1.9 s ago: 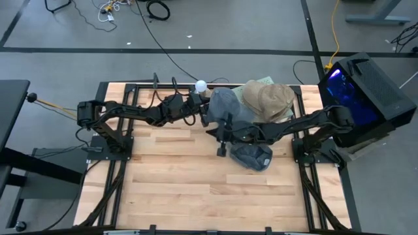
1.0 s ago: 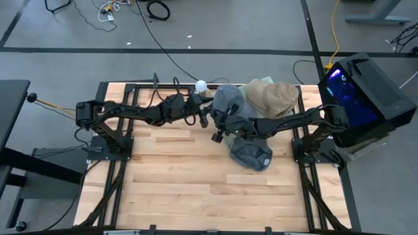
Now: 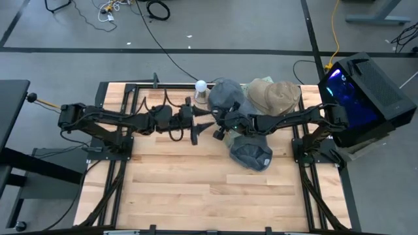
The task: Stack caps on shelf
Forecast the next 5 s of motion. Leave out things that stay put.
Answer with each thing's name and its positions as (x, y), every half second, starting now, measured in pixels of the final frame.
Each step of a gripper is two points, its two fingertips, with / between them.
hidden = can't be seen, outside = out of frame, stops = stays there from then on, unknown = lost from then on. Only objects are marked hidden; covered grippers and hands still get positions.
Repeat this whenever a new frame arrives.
dark blue-gray cap: (251, 151) (251, 151) (251, 151) (251, 151) (251, 151) (250, 152) (250, 159) (246, 169) (237, 170) (227, 171) (212, 165)
robot's left gripper: (213, 112)/(215, 122) (213, 132)/(213, 143) (215, 158)/(215, 168) (239, 169)/(238, 177) (245, 161)/(245, 168) (243, 163)/(243, 169) (237, 183)/(236, 184) (239, 185)/(239, 185) (232, 193)/(231, 194) (220, 178)/(220, 178) (200, 165)/(200, 165)
robot's right gripper: (214, 114)/(215, 113) (210, 131)/(211, 128) (223, 159)/(223, 155) (238, 162)/(238, 158) (248, 164)/(247, 160) (249, 165)/(248, 160) (249, 165)/(248, 161) (250, 169)/(249, 165) stops

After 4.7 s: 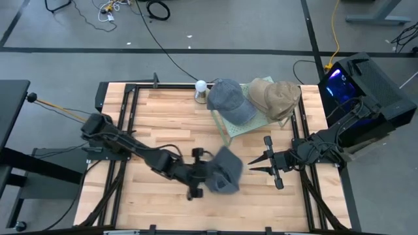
dark blue-gray cap: (223, 171) (204, 160) (194, 154) (198, 155) (200, 154) (200, 153) (199, 152) (199, 152) (200, 159) (203, 166) (208, 175)
robot's left gripper: (213, 172)/(213, 173) (191, 158)/(191, 159) (190, 152)/(190, 152) (193, 147)/(193, 148) (194, 146)/(194, 147) (194, 146)/(194, 147) (194, 145)/(194, 146) (194, 144)/(194, 146) (194, 145)/(194, 148) (193, 143)/(194, 157) (204, 157)/(205, 169)
robot's right gripper: (250, 169)/(248, 165) (247, 170)/(246, 166) (234, 170)/(234, 166) (224, 173)/(224, 169) (224, 172)/(223, 165) (220, 168)/(219, 157) (212, 160)/(213, 150) (211, 158)/(212, 154) (211, 162)/(211, 161) (213, 162)/(213, 162) (213, 173)/(213, 172)

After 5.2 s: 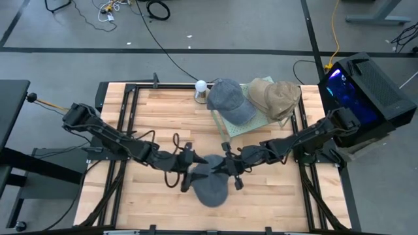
dark blue-gray cap: (210, 180) (212, 182) (209, 188) (206, 194) (206, 196) (208, 193) (211, 192) (211, 183) (211, 172) (216, 156) (226, 125)
robot's left gripper: (208, 162)/(208, 175) (211, 164)/(211, 176) (210, 178)/(210, 179) (201, 195)/(201, 196) (205, 193)/(204, 193) (205, 191)/(205, 192) (199, 198)/(199, 198) (195, 199)/(194, 200) (204, 181)/(204, 181) (218, 149)/(218, 149) (228, 114)/(227, 114)
robot's right gripper: (213, 172)/(213, 171) (214, 175)/(213, 174) (214, 177)/(213, 176) (217, 183)/(213, 176) (219, 188)/(213, 177) (222, 189)/(222, 189) (228, 195)/(227, 195) (226, 188)/(225, 187) (228, 165)/(227, 160) (236, 166)/(235, 161) (240, 163)/(240, 158)

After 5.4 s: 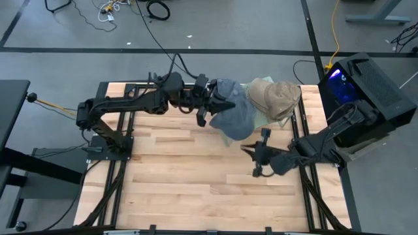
dark blue-gray cap: (233, 116) (234, 114) (235, 113) (238, 110) (240, 106) (238, 104) (238, 102) (236, 102) (235, 102) stops
robot's left gripper: (235, 105)/(235, 105) (237, 102)/(237, 103) (239, 102)/(239, 102) (238, 102)/(237, 103) (238, 97)/(238, 97) (235, 95)/(235, 96) (237, 93)/(237, 94) (229, 87)/(229, 88) (229, 87)/(229, 88) (229, 88)/(229, 89) (216, 82)/(216, 83)
robot's right gripper: (241, 149)/(241, 147) (240, 127)/(240, 126) (246, 123)/(247, 122) (250, 121)/(251, 120) (250, 118)/(251, 117) (248, 114)/(249, 113) (248, 112)/(249, 111) (240, 130)/(241, 129) (236, 115)/(237, 114) stops

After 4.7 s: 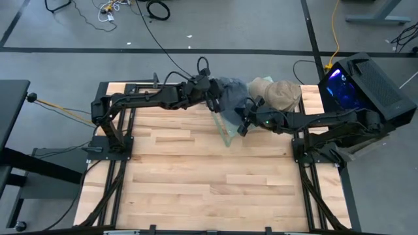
dark blue-gray cap: (233, 102) (232, 102) (230, 102) (230, 103) (231, 105) (233, 108) (235, 111) (239, 113) stops
robot's left gripper: (226, 85)/(227, 86) (216, 87)/(217, 88) (208, 74)/(212, 82) (189, 88)/(193, 96) (206, 94)/(207, 96) (222, 106)/(222, 106) (228, 107)/(228, 107) (228, 107)/(228, 107) stops
robot's right gripper: (236, 112)/(236, 111) (236, 112)/(236, 111) (236, 112)/(237, 111) (235, 116)/(236, 114) (234, 118)/(235, 117) (234, 118)/(234, 117) (236, 120)/(236, 119) (234, 122)/(234, 120) (235, 104)/(236, 103) (226, 108)/(227, 107) (226, 104)/(227, 103)

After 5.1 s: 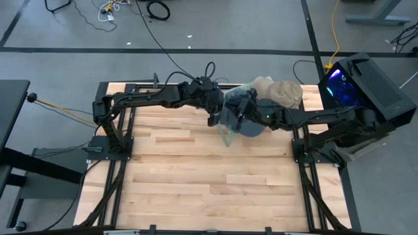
robot's left gripper: (229, 110)/(229, 110) (224, 106)/(224, 106) (217, 97)/(217, 103) (210, 117)/(210, 124) (201, 146)/(201, 152) (199, 164)/(198, 170) (181, 160)/(179, 167) (173, 155)/(171, 161) (166, 150)/(165, 156) (163, 142)/(162, 148) (166, 137)/(165, 143)
robot's right gripper: (226, 104)/(227, 103) (226, 107)/(226, 106) (227, 109)/(227, 107) (233, 126)/(233, 124) (235, 139)/(235, 137) (241, 154)/(241, 152) (257, 163)/(256, 162) (267, 166)/(266, 165) (268, 160)/(267, 158) stops

